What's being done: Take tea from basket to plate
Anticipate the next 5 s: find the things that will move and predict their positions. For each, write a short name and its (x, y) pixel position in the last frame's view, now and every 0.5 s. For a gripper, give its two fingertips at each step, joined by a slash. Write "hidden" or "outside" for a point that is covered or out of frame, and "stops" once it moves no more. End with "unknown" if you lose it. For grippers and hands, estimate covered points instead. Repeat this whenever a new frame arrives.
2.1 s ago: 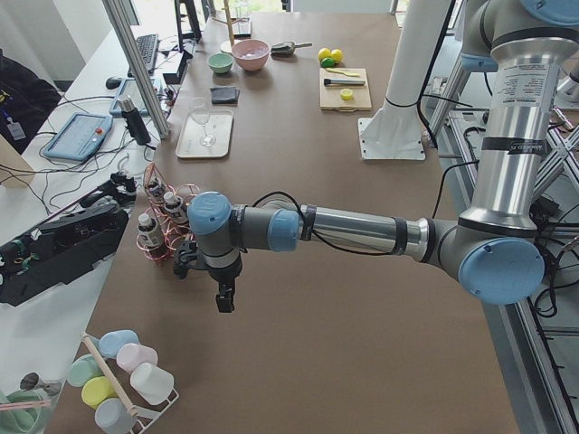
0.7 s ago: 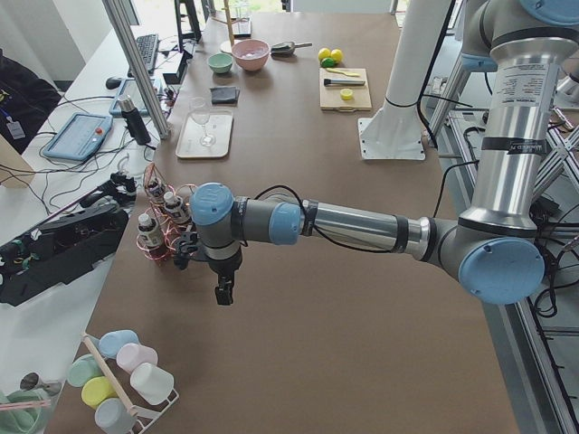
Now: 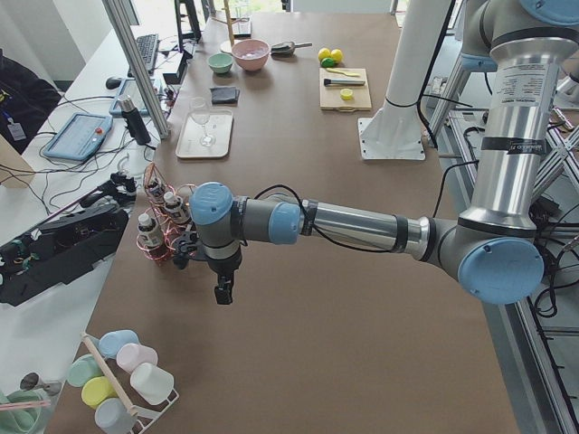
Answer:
robot's left gripper: (228, 301)/(234, 271) (229, 302)/(235, 271) (229, 302)/(235, 271) (228, 301)/(234, 270) (228, 301)/(234, 270) (211, 289)/(224, 260) (176, 251)/(204, 231) (165, 212)/(196, 200) (161, 194)/(192, 187) (140, 180)/(174, 179) (130, 176)/(163, 177)

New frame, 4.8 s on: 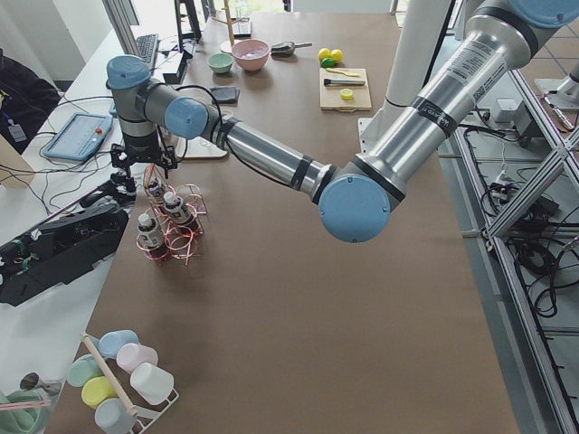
copper wire basket: (171, 222) (171, 222) (172, 220) (174, 216) (175, 208) (181, 190) (205, 197) (229, 205) (251, 193) (270, 165) (290, 138)
tea bottle: (157, 193) (157, 193) (157, 193) (157, 192) (157, 184) (164, 168) (187, 174) (210, 181) (232, 169) (254, 143) (277, 117)
tea bottle: (152, 236) (152, 236) (153, 235) (155, 233) (157, 226) (163, 209) (186, 217) (209, 224) (232, 210) (254, 180) (276, 149)
tea bottle: (180, 212) (180, 212) (181, 211) (183, 208) (185, 200) (192, 183) (216, 190) (239, 198) (260, 186) (280, 158) (299, 131)
robot's left gripper: (132, 177)/(166, 178) (130, 173)/(163, 173) (136, 174)/(165, 173) (148, 177)/(156, 177) (143, 162)/(151, 162) (157, 135)/(165, 135) (189, 126)/(197, 127) (212, 149)/(220, 149) (232, 145)/(239, 145) (257, 109)/(263, 109) (281, 87)/(287, 87)

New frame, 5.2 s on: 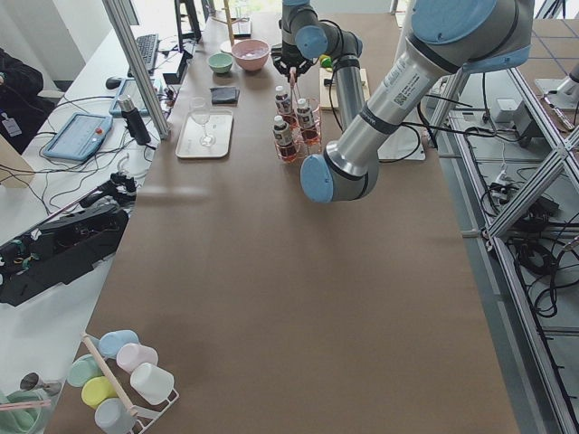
tea bottle: (284, 137) (291, 136) stops
robot's right gripper: (285, 5)/outside (283, 7)/(285, 1) (274, 23)/(275, 17) (268, 48)/(273, 42) (263, 67)/(272, 59) (262, 85)/(271, 76) (272, 94)/(281, 84) (278, 96)/(286, 87) (287, 95)/(292, 88) (289, 93)/(292, 89) (290, 82)/(293, 78)

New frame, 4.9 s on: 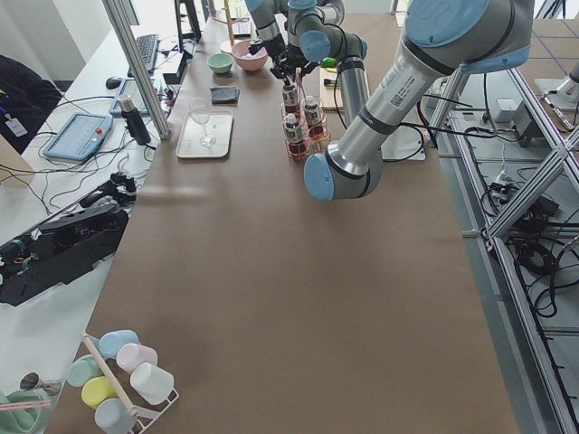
copper wire basket: (305, 126) (303, 124) (300, 123) (296, 121) (287, 117) (251, 144) (219, 170) (207, 181) (193, 189) (178, 197) (166, 206)
tea bottle: (290, 99) (267, 92) (244, 85) (225, 83) (214, 90) (210, 97) (208, 101) hidden hidden hidden hidden
tea bottle: (294, 136) (291, 136) (289, 136) (284, 136) (276, 136) (243, 162) (212, 188) (195, 200) (176, 209) (157, 215) (142, 223)
tea bottle: (314, 118) (311, 117) (308, 116) (304, 115) (295, 111) (260, 137) (230, 162) (218, 174) (204, 184) (190, 192) (177, 201)
robot's left gripper: (294, 82)/(299, 82) (294, 82)/(300, 82) (291, 82)/(297, 82) (283, 79)/(289, 78) (271, 75)/(277, 74) (241, 92)/(248, 91) (216, 119)/(223, 117) (198, 130)/(206, 128) (182, 140)/(190, 141) (157, 150)/(165, 153) (138, 164)/(146, 167)
robot's right gripper: (289, 85)/(293, 81) (285, 63)/(289, 59) (255, 51)/(260, 48) (221, 67)/(225, 64) (213, 74)/(216, 71) (209, 82)/(211, 78) (210, 84)/(211, 80) (210, 86)/(211, 81) (214, 78)/(214, 70) (236, 67)/(236, 57) (258, 46)/(257, 37)

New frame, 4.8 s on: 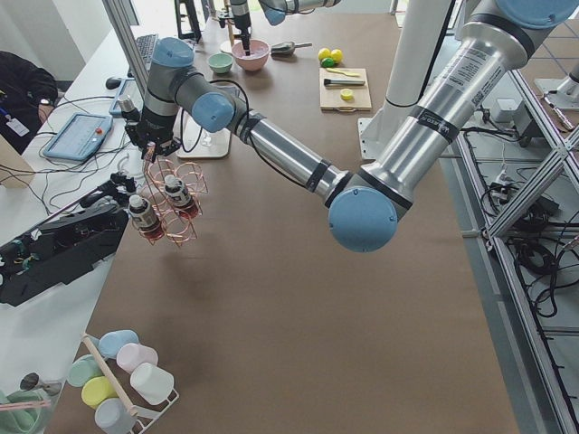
copper wire basket: (169, 201) (161, 213) (163, 221) (168, 223) (169, 220) (169, 218) stops
tea bottle: (146, 219) (136, 228) (139, 235) (145, 239) (146, 237) (148, 235) (149, 233) stops
tea bottle: (181, 197) (172, 207) (174, 214) (179, 216) (180, 215) (180, 213) (180, 212) (181, 210) (181, 210) (181, 210) hidden
robot's left gripper: (145, 158)/(153, 161) (133, 167)/(141, 170) (133, 173)/(141, 176) (137, 176)/(145, 179) (139, 178)/(146, 181) (139, 179)/(151, 183) (134, 175)/(162, 183) (129, 161)/(161, 171) (136, 156)/(166, 150) (155, 199)/(174, 181) (178, 255)/(187, 227)
robot's right gripper: (249, 57)/(248, 48) (269, 29)/(267, 20) (283, 17)/(283, 10) (287, 16)/(287, 9) (290, 17)/(290, 9) (291, 13)/(293, 6) stops

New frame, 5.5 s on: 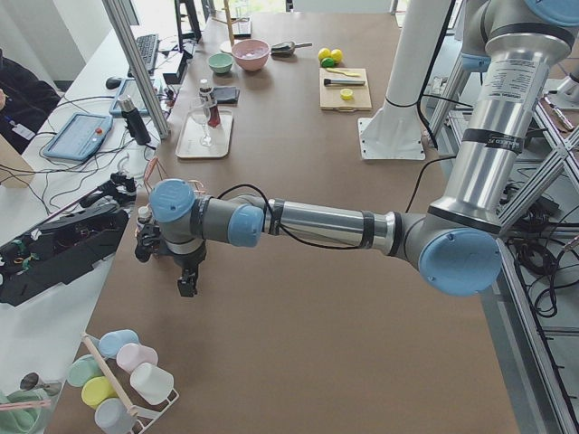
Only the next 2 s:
robot's left gripper: (194, 293)/(201, 262) (212, 312)/(217, 279) (239, 315)/(243, 282) (250, 315)/(253, 282) (250, 314)/(253, 281)

